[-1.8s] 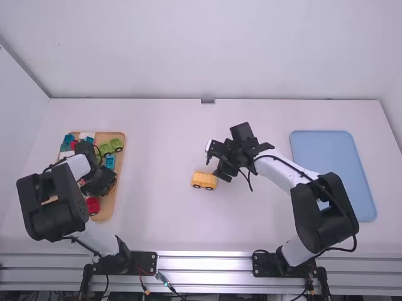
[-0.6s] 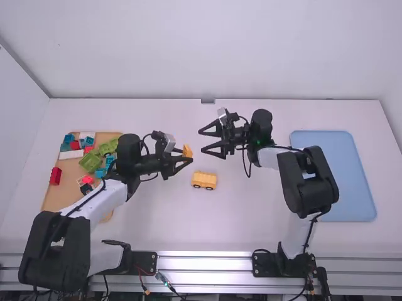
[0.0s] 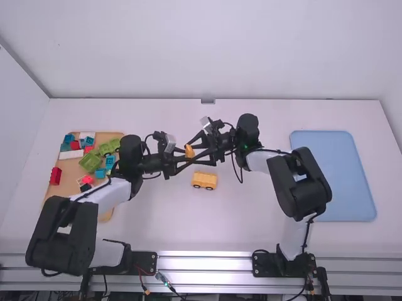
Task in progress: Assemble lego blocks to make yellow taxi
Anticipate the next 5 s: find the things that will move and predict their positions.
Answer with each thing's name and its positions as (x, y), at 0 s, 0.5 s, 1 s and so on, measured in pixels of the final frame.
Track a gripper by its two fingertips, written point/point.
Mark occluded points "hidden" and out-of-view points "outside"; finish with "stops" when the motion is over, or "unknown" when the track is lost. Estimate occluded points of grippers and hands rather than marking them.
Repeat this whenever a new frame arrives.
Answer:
yellow roof block: (189, 152) (193, 148) (197, 145) (201, 142) (197, 148) (189, 163) (180, 179) stops
robot's left gripper: (192, 154)/(194, 159) (194, 153)/(196, 158) (194, 150)/(197, 161) (178, 151)/(193, 160) (136, 160)/(159, 158) (77, 156)/(103, 141) (77, 168)/(102, 152) (85, 161)/(112, 150) (139, 149)/(156, 163) (177, 161)/(176, 181) (181, 172)/(179, 187)
robot's right gripper: (191, 160)/(186, 147) (190, 156)/(187, 147) (189, 154)/(188, 148) (198, 140)/(199, 135) (189, 145)/(193, 141) (174, 173)/(175, 166) (174, 179)/(175, 173) (171, 183)/(175, 161) (182, 149)/(190, 125) (206, 176)/(213, 154) (214, 175)/(220, 154)

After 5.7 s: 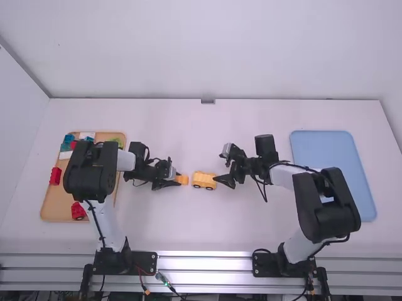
yellow roof block: (180, 180) (181, 175) (183, 171) (192, 173) (203, 177) (203, 180) (205, 182) stops
robot's left gripper: (181, 177)/(181, 183) (182, 173)/(181, 180) (181, 169)/(180, 175) (193, 169)/(192, 176) (204, 174)/(204, 181) (203, 177)/(203, 184) (206, 180)/(206, 187) stops
robot's right gripper: (213, 178)/(219, 157) (206, 186)/(211, 162) (203, 189)/(207, 172) (206, 190)/(208, 177) stops

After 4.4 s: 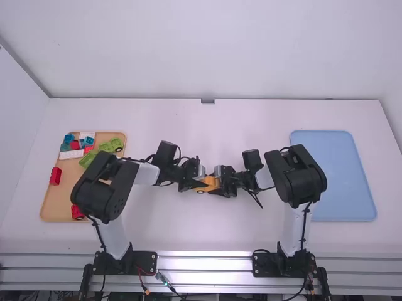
yellow toy car base with wheels: (208, 184) (209, 184) (209, 184) (208, 184) (207, 184) (206, 184) (206, 184) (246, 172) (285, 160) (318, 154) (322, 170)
yellow roof block: (207, 181) (208, 181) (208, 181) (207, 181) (207, 182) (206, 182) (206, 181) (246, 170) (285, 158) (319, 153) (325, 168)
robot's left gripper: (208, 179)/(208, 186) (208, 180)/(208, 187) (208, 180)/(208, 187) (208, 180)/(208, 188) (208, 181)/(209, 190) (206, 180)/(207, 190) (201, 170)/(202, 183) (165, 134)/(179, 155) (133, 127)/(155, 136) (134, 124)/(156, 130) (135, 130)/(156, 131)
robot's right gripper: (209, 191)/(209, 178) (209, 191)/(209, 178) (209, 191)/(209, 178) (209, 191)/(209, 178) (208, 191)/(208, 178) (208, 191)/(208, 178) (208, 191)/(208, 177) (214, 184)/(216, 171) (254, 153)/(265, 144) (315, 160)/(330, 161) (312, 170)/(334, 173)

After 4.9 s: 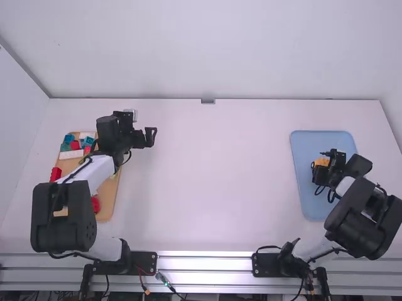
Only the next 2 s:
robot's left gripper: (135, 129)/(156, 129) (137, 136)/(160, 138) (131, 126)/(158, 132) (118, 138)/(140, 140) (124, 163)/(136, 164)
robot's right gripper: (315, 170)/(330, 172) (309, 168)/(335, 173) (280, 149)/(308, 142) (274, 152)/(296, 148) (279, 173)/(290, 173)

